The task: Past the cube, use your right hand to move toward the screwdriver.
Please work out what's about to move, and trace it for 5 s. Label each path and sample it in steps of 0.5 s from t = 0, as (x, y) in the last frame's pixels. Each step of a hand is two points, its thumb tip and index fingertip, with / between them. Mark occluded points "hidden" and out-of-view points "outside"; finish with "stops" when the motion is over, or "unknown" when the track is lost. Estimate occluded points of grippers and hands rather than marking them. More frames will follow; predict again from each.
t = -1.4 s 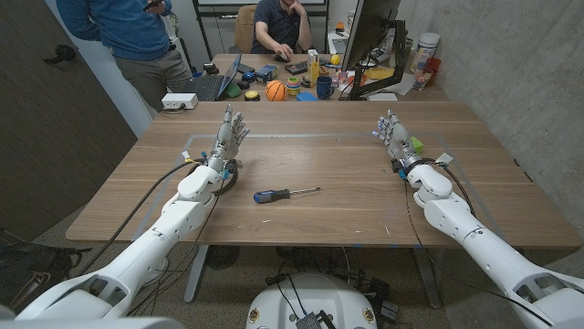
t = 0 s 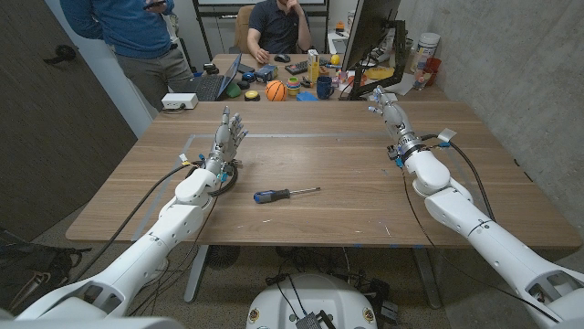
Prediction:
right robot hand: (379, 87)/(375, 90) (365, 84)/(367, 80) (347, 89)/(352, 78) (329, 95)/(337, 76) (311, 102)/(320, 76) (297, 117)/(304, 84) (287, 134)/(292, 97) (284, 149)/(283, 111) (282, 165)/(275, 127) (281, 180)/(269, 143) (286, 188)/(267, 159)

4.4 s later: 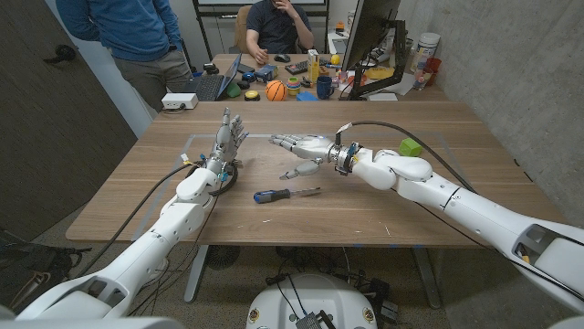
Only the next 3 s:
right robot hand: (280, 178)/(269, 140) (285, 187)/(267, 155) (287, 191)/(266, 163) (286, 192)/(265, 166) stops

